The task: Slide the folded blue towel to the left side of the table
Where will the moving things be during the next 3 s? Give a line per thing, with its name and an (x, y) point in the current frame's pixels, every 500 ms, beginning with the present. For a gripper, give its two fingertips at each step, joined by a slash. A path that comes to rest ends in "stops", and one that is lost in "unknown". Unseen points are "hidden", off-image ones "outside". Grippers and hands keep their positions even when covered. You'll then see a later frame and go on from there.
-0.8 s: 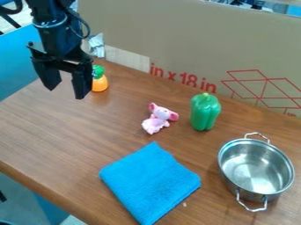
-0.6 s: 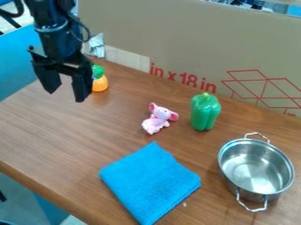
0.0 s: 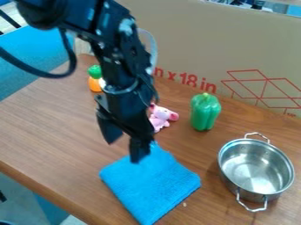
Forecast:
folded blue towel: (150, 182) (146, 178) (126, 160) (89, 141) (53, 129) (47, 129) (47, 129)
black robot gripper: (114, 140)/(136, 160) (138, 170)/(161, 195) (120, 160)/(142, 181) (84, 145)/(106, 162) (48, 134)/(70, 147) (45, 122)/(68, 134) (70, 120)/(92, 132)

